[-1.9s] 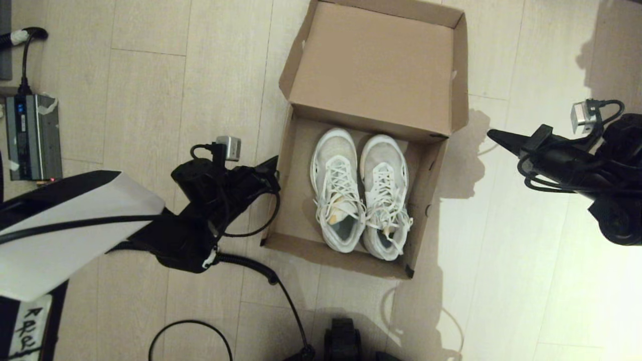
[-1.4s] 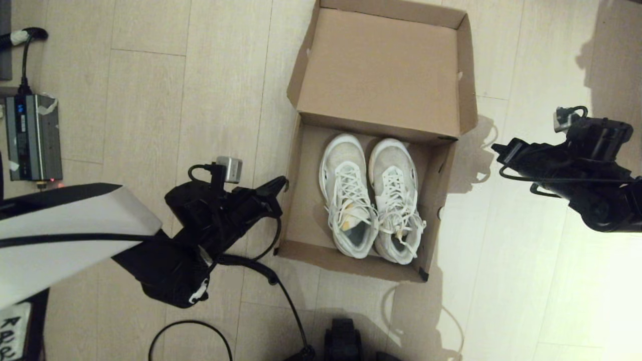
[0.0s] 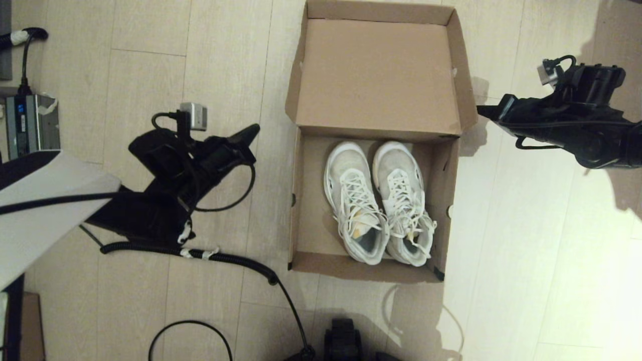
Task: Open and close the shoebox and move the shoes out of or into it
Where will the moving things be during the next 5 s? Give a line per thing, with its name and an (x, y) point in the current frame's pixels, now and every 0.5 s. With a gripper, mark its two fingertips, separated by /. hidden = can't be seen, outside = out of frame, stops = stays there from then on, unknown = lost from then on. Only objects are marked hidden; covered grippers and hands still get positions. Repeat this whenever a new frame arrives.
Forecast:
brown cardboard shoebox: (376, 140) (376, 140) (376, 140) (376, 140) (378, 132) (381, 125) (385, 119) (388, 115) (391, 112) (394, 110) (397, 110)
robot's left gripper: (262, 135)/(263, 135) (268, 96)/(269, 96) (297, 111)/(298, 111) (305, 112)/(306, 112) (308, 112)/(309, 112) (308, 112)/(309, 112) (312, 112)/(313, 112) (312, 110)/(313, 110) (311, 106)/(312, 106) (309, 85)/(310, 85) (307, 51)/(308, 51)
robot's right gripper: (474, 107)/(475, 107) (464, 110)/(465, 110) (469, 92)/(469, 93) (457, 97)/(458, 97) (456, 90)/(456, 91) (461, 77)/(461, 78) (465, 80)/(464, 81) (473, 72)/(472, 74) (487, 52)/(486, 54) (510, 15)/(508, 17) outside

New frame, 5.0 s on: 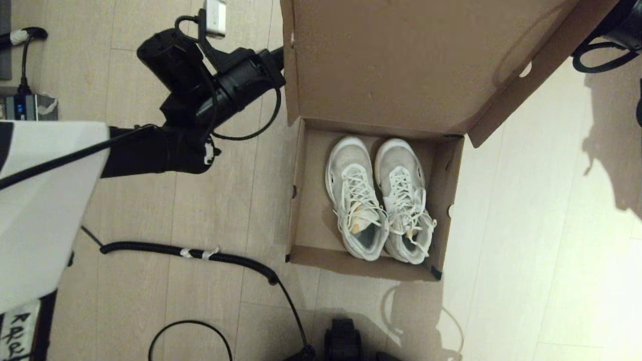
brown cardboard shoebox: (397, 110) (402, 118) (403, 139) (400, 185) (379, 203) stops
robot's left gripper: (307, 51)/(308, 51) (285, 2)/(286, 1) outside outside outside (284, 114)/(286, 114) (187, 202)/(188, 203) (98, 322)/(100, 323) outside outside outside
robot's right gripper: outside outside (606, 15)/(603, 18) outside outside outside outside outside outside outside (641, 280)/(641, 280)

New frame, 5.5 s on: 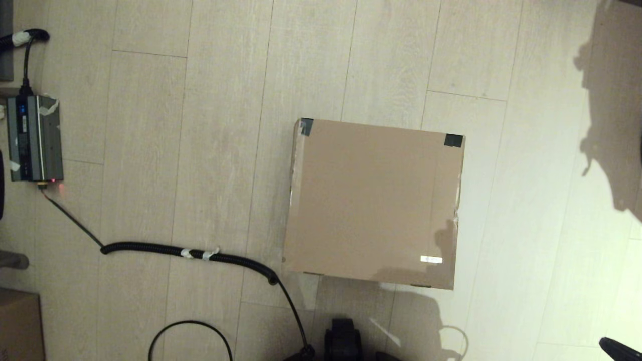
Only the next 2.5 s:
robot's right gripper: (607, 337)/(608, 337) outside outside outside stops

